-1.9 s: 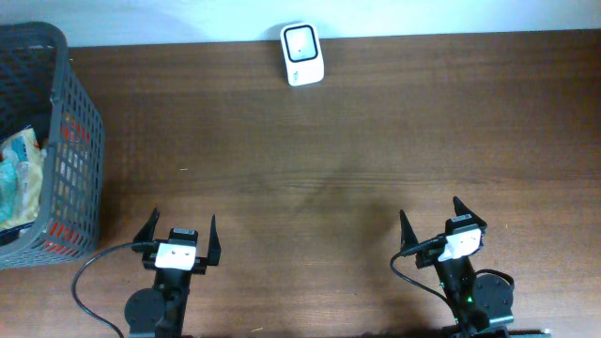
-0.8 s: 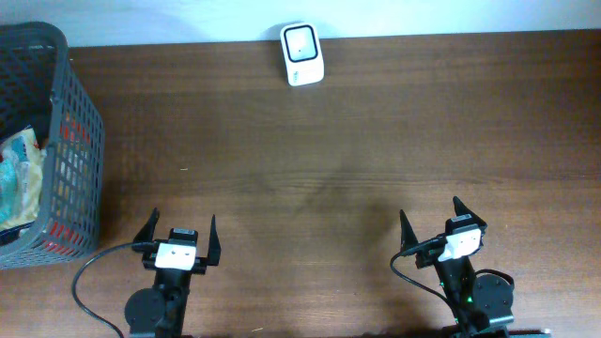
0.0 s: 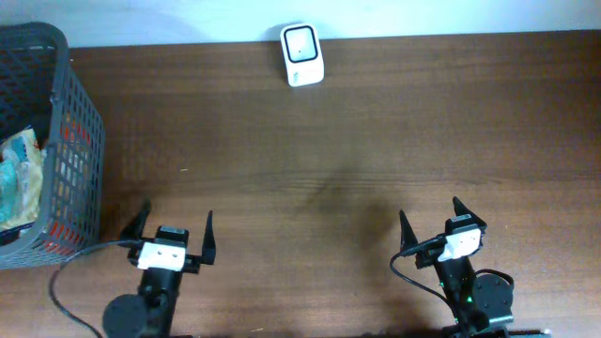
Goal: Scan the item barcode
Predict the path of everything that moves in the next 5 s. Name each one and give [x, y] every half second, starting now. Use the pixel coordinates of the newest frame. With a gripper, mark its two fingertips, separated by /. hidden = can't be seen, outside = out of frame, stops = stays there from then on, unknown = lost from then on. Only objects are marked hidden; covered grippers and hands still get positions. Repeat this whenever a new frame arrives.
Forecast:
orange spaghetti packet: [66, 183] hidden [66, 183] [66, 183] [54, 171] [46, 125] [208, 143] [278, 177] [278, 185] [324, 170] [367, 167]
left gripper: [147, 200]/[210, 210] [201, 115]/[191, 164] outside [40, 151]/[39, 178] [49, 155]/[47, 186] outside [210, 123]/[201, 147] [285, 153]/[278, 177] [280, 155]/[283, 177] [317, 147]/[322, 168] [358, 149]/[362, 169]

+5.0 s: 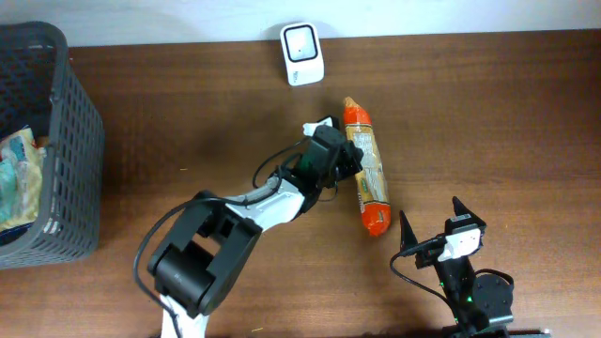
pale yellow snack bag: [20, 179] [20, 179] [20, 179] [20, 179] [31, 159] [120, 96] [307, 172] [327, 179] stops
teal wipes pouch: [6, 189] [6, 189] hidden hidden hidden hidden [21, 191] [21, 191] [21, 191] hidden hidden
left gripper: [358, 149]/[362, 169] [262, 95]/[264, 131] [13, 141]/[19, 174] [33, 143]/[36, 173] [49, 137]/[54, 170] [151, 89]/[158, 137] [296, 121]/[296, 153] [176, 46]/[178, 90] [39, 136]/[43, 161] [43, 155]/[46, 180] [45, 155]/[48, 180]

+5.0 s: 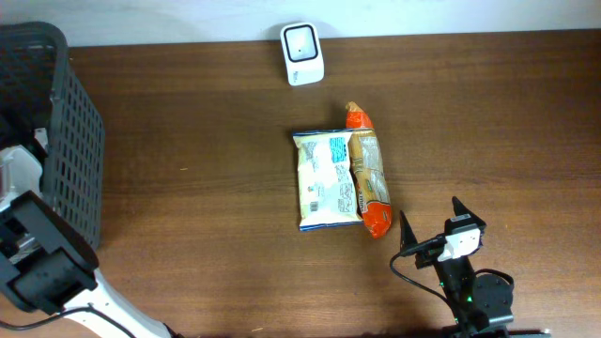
teal wipes pouch: hidden hidden [21, 191] [21, 191] [21, 191] hidden hidden hidden [259, 188] stops
small teal tissue pack: hidden hidden [1, 202] hidden hidden hidden hidden hidden [14, 211] hidden hidden
left gripper: [45, 155]/[48, 180] [183, 152]/[184, 178] [301, 153]/[300, 180] [105, 80]/[109, 112] [41, 141]/[44, 171] [38, 160]/[41, 187] [83, 121]/[88, 155] [140, 74]/[146, 115] [150, 52]/[157, 95] [88, 68]/[97, 103] [25, 84]/[37, 110]

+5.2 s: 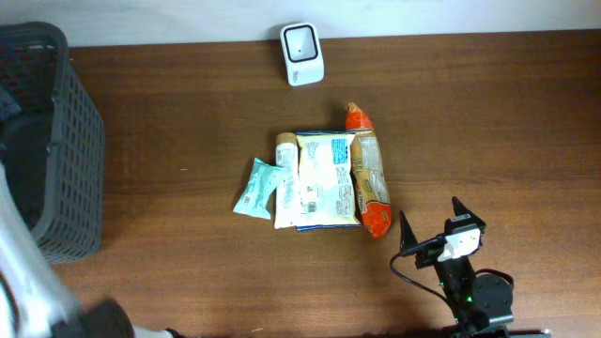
small teal tissue pack: hidden hidden hidden hidden hidden hidden [163, 132] [202, 148] [234, 162] stops
grey plastic basket: [45, 146] [45, 146] [45, 146] [45, 150] [45, 155] [44, 161] stops
left gripper: [5, 89]/[17, 113] outside [9, 131]/[17, 160] [10, 147]/[18, 174] [10, 177]/[20, 201] [11, 206]/[22, 228] [95, 150]/[102, 186] [221, 127]/[220, 164] [201, 131]/[197, 165] [127, 108]/[126, 149] [135, 113]/[132, 151]

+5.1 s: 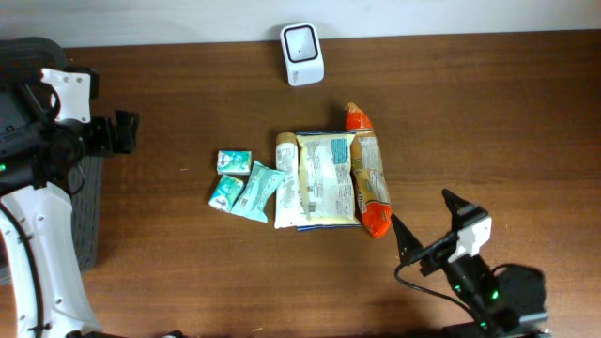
orange spaghetti packet: [368, 170] [368, 170] [368, 170] [373, 168] [383, 167] [391, 167] [391, 172] [392, 177] stops
right gripper: [393, 215]/[444, 190] [381, 200]/[372, 170] [360, 193]/[367, 175] [368, 186]/[388, 179] [388, 166]/[394, 152] [402, 153]/[400, 134] [393, 170]/[402, 155] [384, 186]/[404, 177] [379, 197]/[398, 185] [379, 201]/[382, 175] [382, 203]/[385, 177]

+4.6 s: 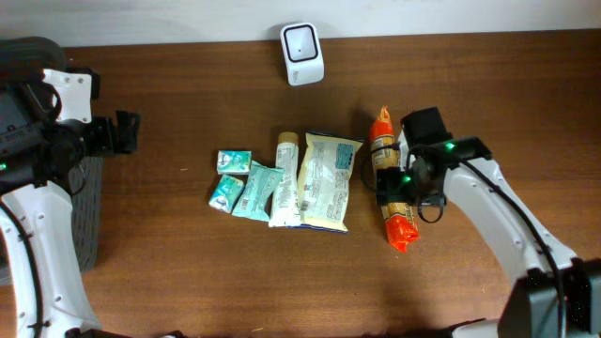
orange spaghetti packet: [393, 179] [393, 180] [391, 180] [391, 179] [386, 172] [373, 164] [355, 160] [324, 69] [329, 36] [326, 60] [440, 108]
right gripper: [379, 202]/[378, 173] [382, 204]/[387, 178] [382, 204]/[390, 179] [381, 204]/[390, 178] [380, 201]/[394, 177] [370, 198]/[389, 175] [353, 195]/[376, 173] [321, 94]/[344, 82] [329, 54]/[350, 43] [331, 79]/[350, 68] [432, 135]/[454, 131]

